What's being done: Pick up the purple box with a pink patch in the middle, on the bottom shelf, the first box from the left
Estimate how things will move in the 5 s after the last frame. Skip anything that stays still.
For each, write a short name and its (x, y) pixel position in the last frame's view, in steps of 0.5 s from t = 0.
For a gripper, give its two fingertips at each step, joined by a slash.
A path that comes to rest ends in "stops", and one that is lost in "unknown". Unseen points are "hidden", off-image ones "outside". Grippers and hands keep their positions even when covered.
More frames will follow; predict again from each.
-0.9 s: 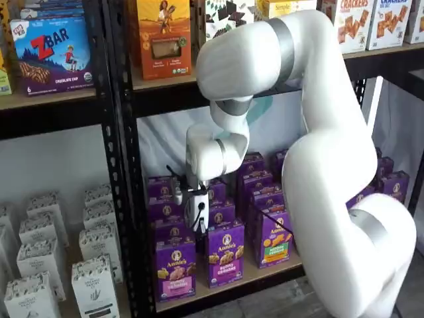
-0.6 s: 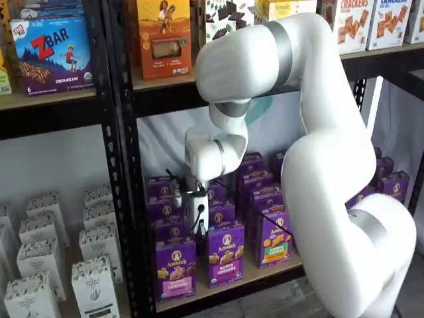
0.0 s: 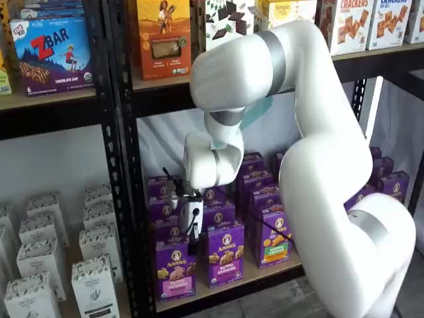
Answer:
white gripper with black fingers: (193, 256)/(189, 243) (189, 257)/(185, 244) (187, 263)/(184, 250) (186, 266)/(183, 253) (186, 268)/(182, 256) (186, 268)/(183, 258) stops

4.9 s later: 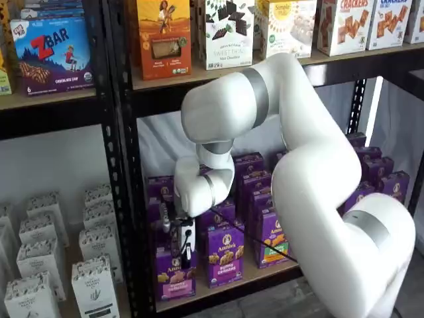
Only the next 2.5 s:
purple box with pink patch: (176, 272) (176, 272) (176, 273) (178, 276) (182, 281) (194, 279)
white gripper with black fingers: (186, 269)/(184, 261) (185, 268)/(183, 260) (185, 268)/(183, 260) (187, 270)/(184, 262) (191, 272)/(189, 264) (203, 266)/(201, 258)

